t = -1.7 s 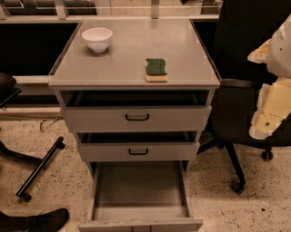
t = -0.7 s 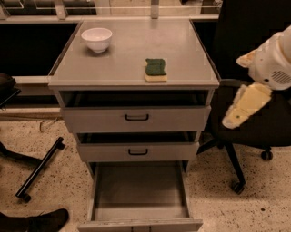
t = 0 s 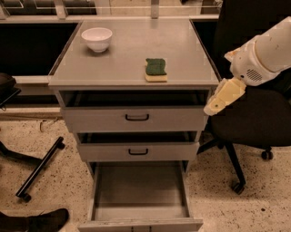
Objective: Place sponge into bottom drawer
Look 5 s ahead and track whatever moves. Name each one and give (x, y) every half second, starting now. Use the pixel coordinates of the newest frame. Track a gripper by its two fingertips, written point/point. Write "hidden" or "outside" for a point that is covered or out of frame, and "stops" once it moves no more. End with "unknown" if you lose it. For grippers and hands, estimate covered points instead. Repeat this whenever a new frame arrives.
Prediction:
green and yellow sponge: (156, 70) (156, 70) (156, 70) (156, 70) (156, 70) (156, 70) (156, 70) (152, 65) stops
robot gripper: (207, 112)/(226, 56) (196, 105)/(218, 55) (185, 98)/(210, 54) (177, 92)/(204, 54) (172, 90)/(201, 56) (170, 87)/(199, 54) (168, 87)/(196, 54) (159, 77)/(187, 45) (157, 72)/(183, 39) (152, 73)/(175, 43) (151, 74)/(173, 44)

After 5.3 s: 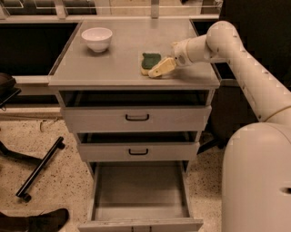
green and yellow sponge: (151, 64) (151, 64) (150, 63) (150, 62) (152, 63) (166, 54) (173, 56) (172, 77) (175, 91) (184, 116) (181, 131)
robot gripper: (150, 74)/(172, 44) (149, 74)/(168, 47) (148, 72)/(163, 50) (149, 71)/(161, 53) (151, 72)/(162, 53) (164, 65)/(179, 41) (170, 71)/(188, 41) (169, 91)/(185, 61) (174, 105)/(187, 75) (182, 130)/(196, 102) (180, 144)/(192, 118)

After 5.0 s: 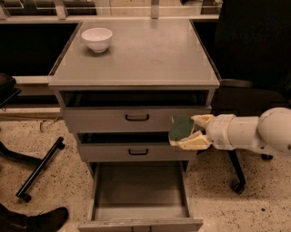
green and yellow sponge: (181, 131) (171, 150) (164, 161) (155, 170) (139, 180) (138, 185) (135, 188) (132, 191) stops
robot gripper: (180, 144)/(192, 118) (169, 162)/(180, 139) (162, 172)/(173, 151) (153, 181)/(164, 162) (136, 190)/(147, 173) (135, 194)/(146, 177) (133, 198)/(144, 181) (128, 201)/(140, 186) stops

